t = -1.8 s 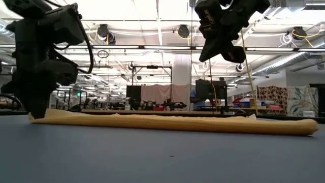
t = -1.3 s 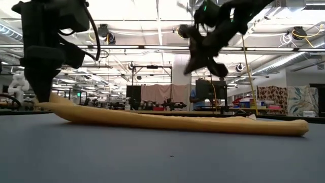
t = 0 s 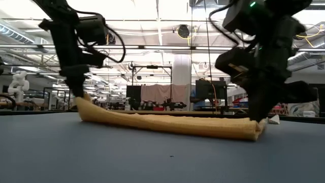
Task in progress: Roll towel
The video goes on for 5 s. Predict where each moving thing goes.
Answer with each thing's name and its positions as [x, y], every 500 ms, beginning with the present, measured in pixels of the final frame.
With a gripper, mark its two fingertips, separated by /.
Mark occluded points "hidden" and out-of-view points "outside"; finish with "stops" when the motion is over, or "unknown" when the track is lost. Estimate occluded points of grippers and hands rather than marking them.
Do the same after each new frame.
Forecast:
yellow towel: [170, 124] [170, 124] [171, 125] [168, 126] [165, 128] [164, 127] [163, 127] stops
robot's left gripper: [83, 101]/[83, 101] [84, 102]/[84, 102] [102, 95]/[102, 95] [122, 86]/[122, 86] [105, 96]/[105, 96] [113, 93]/[113, 93] [117, 99]/[117, 99] [126, 94]/[126, 94] [125, 94]/[125, 95] [124, 93]/[124, 95] [121, 89]/[121, 95]
robot's right gripper: [253, 123]/[254, 124] [251, 101]/[252, 101] [233, 134]/[233, 134] [219, 133]/[219, 133] [200, 67]/[200, 67] [202, 77]/[202, 77] [217, 129]/[217, 129] [189, 131]/[189, 131] [199, 86]/[199, 86] [220, 30]/[220, 30] outside

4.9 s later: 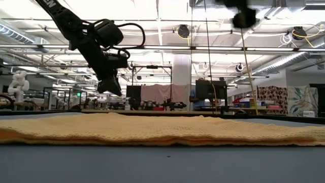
robot's left gripper: [121, 89]/[121, 94] [117, 87]/[118, 93] [106, 70]/[112, 68] [106, 78]/[116, 72] [109, 82]/[118, 75] [107, 89]/[117, 84] [104, 109]/[115, 104] [104, 113]/[115, 108] [111, 117]/[118, 113] [114, 115]/[116, 115] [115, 115]/[116, 115]
robot's right gripper: [213, 1]/[214, 4] outside [212, 7]/[214, 13] [197, 62]/[199, 67] [213, 90]/[216, 95] [203, 98]/[208, 103] [189, 97]/[195, 103] [194, 99]/[200, 106] [200, 109]/[208, 114] [197, 112]/[205, 116] [194, 115]/[199, 118]

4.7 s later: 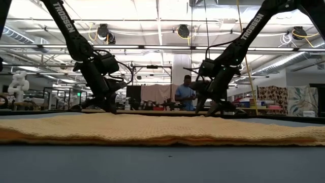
robot's left gripper: [115, 115]/[116, 115] [115, 115]/[116, 115] [113, 108]/[116, 106] [107, 111]/[114, 107] [104, 116]/[108, 114] [108, 114]/[109, 113] [107, 114]/[109, 113] [111, 112]/[112, 111] [120, 88]/[120, 88] [112, 103]/[114, 101] [120, 111]/[127, 106]
robot's right gripper: [196, 114]/[204, 119] [195, 116]/[197, 118] [198, 118]/[198, 118] [198, 118]/[198, 118] [197, 112]/[200, 115] [200, 112]/[207, 116] [195, 117]/[200, 119] [198, 118]/[198, 119] [201, 99]/[201, 99] stops

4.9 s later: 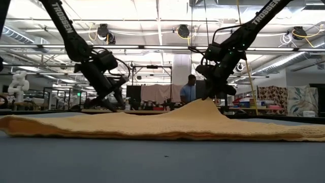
yellow towel: [165, 124] [165, 124] [165, 124] [165, 121] [165, 116] [164, 110] [165, 102] [166, 99] [166, 96] [166, 95] [167, 104]
robot's left gripper: [118, 112]/[125, 107] [119, 117]/[127, 112] [126, 116]/[126, 115] [130, 91]/[130, 90] [125, 75]/[125, 74] [112, 62]/[112, 62] [102, 38]/[102, 38] [91, 35]/[91, 35] [76, 30]/[76, 30] [63, 27]/[63, 27] [53, 55]/[53, 55]
robot's right gripper: [203, 99]/[203, 99] [203, 99]/[203, 99] [204, 100]/[204, 100] [207, 93]/[207, 93] [213, 86]/[213, 86] [223, 83]/[223, 83] [239, 65]/[239, 65] [251, 61]/[251, 61] [262, 56]/[262, 56] [275, 51]/[275, 51] [291, 64]/[291, 64]

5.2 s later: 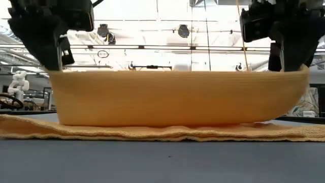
yellow towel: [169, 109] [166, 106] [161, 113] [156, 120] [156, 120] [157, 120] [159, 120] [163, 117] [173, 102] [173, 103] [173, 100]
robot's left gripper: [55, 74]/[55, 74] [29, 58]/[29, 58] [29, 58]/[28, 58] [27, 58]/[25, 56] [28, 60]/[25, 56] [30, 60]/[27, 56] [29, 60]/[27, 56] [32, 52]/[31, 51] [72, 28]/[72, 27] [126, 45]/[126, 45] [112, 28]/[113, 28]
robot's right gripper: [292, 75]/[292, 75] [294, 74]/[294, 74] [302, 89]/[302, 89] [318, 81]/[314, 94] outside/[305, 66] outside/[312, 119] outside/[312, 150] outside [302, 43]/[301, 44] [249, 50]/[249, 50] [253, 43]/[253, 44]

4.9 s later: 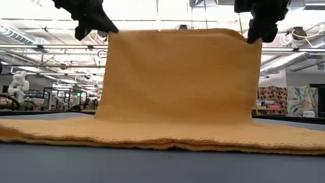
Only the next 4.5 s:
yellow towel: [173, 100] [172, 100] [174, 106] [175, 111] [171, 119] [164, 127] [160, 130] stops
robot's left gripper: [117, 32]/[117, 32] [88, 33]/[88, 33] [62, 54]/[62, 54] [42, 75]/[42, 75] [39, 78]/[38, 77] [48, 66]/[47, 65] [13, 40]/[7, 33] [21, 70]/[6, 44] [9, 103]/[7, 87] outside
robot's right gripper: [250, 43]/[250, 44] [263, 44]/[263, 45] [299, 59]/[298, 60] outside outside outside outside outside outside [309, 30]/[304, 44]

